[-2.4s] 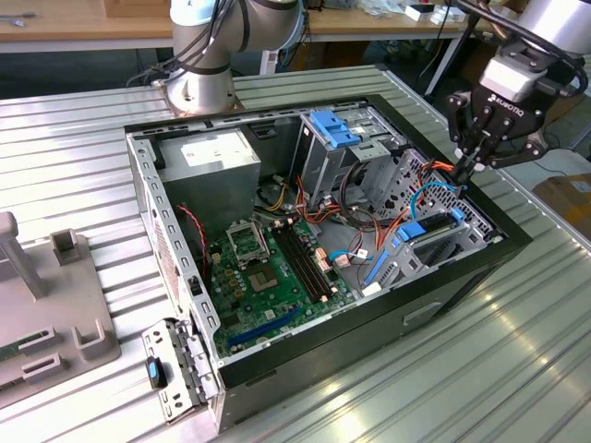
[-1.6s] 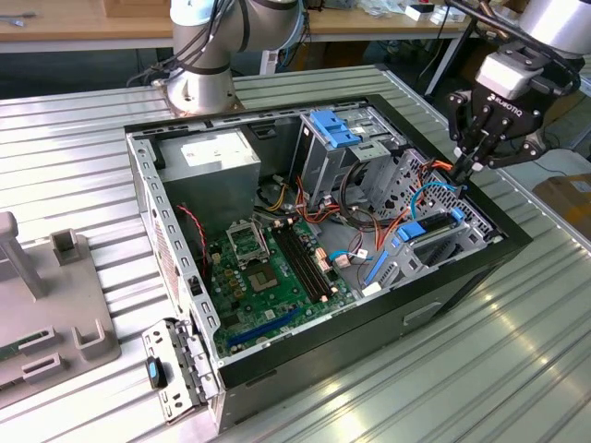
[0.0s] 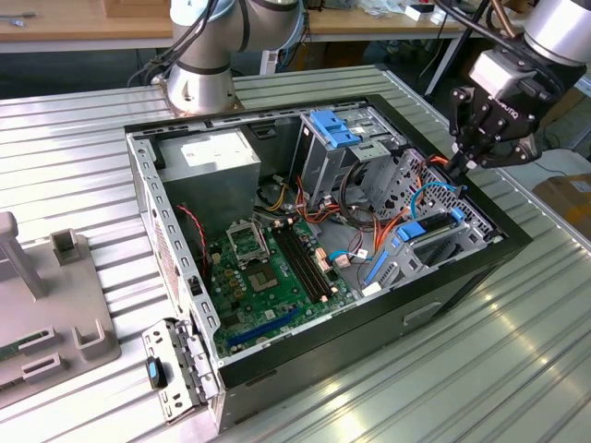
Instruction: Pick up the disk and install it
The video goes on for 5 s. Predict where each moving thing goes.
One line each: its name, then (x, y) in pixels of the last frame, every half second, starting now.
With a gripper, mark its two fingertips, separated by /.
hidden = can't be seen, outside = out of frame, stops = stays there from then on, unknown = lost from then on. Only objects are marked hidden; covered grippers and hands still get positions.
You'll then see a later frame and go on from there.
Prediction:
gripper: (455, 168)/(459, 171) (457, 170)/(461, 174) (459, 172)/(462, 175) (459, 173)/(462, 177) (457, 175)/(460, 178) (452, 179)/(455, 182) (450, 179)/(453, 182) (450, 177)/(453, 180) (451, 175)/(454, 179) (455, 174)/(458, 177) (456, 176)/(459, 180)

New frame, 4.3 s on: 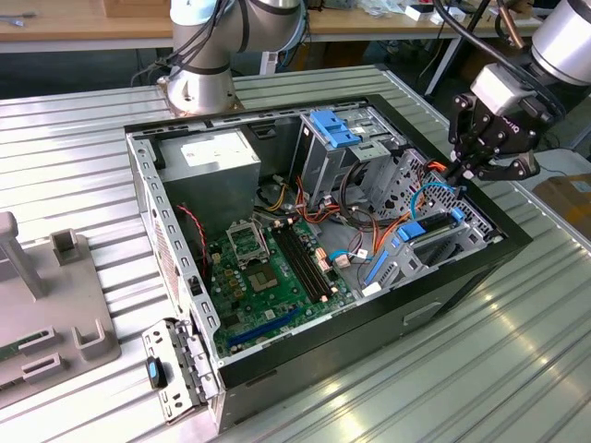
multicolored power cable with black connector: (420, 190) (421, 191) (421, 193) (421, 195) (420, 197) (418, 200) (418, 201) stops
blue SATA cable: (428, 191) (428, 191) (428, 192) (428, 193) (426, 195) (424, 197) (423, 199) (422, 201) stops
gripper: (453, 174)/(456, 178) (456, 174)/(459, 178) (455, 179)/(458, 182) (455, 182)/(458, 186) (451, 188)/(454, 192) (446, 191)/(449, 195) (441, 195)/(444, 199) (441, 196)/(444, 200) (442, 199)/(445, 203) (441, 202)/(443, 206) (440, 205)/(443, 209)

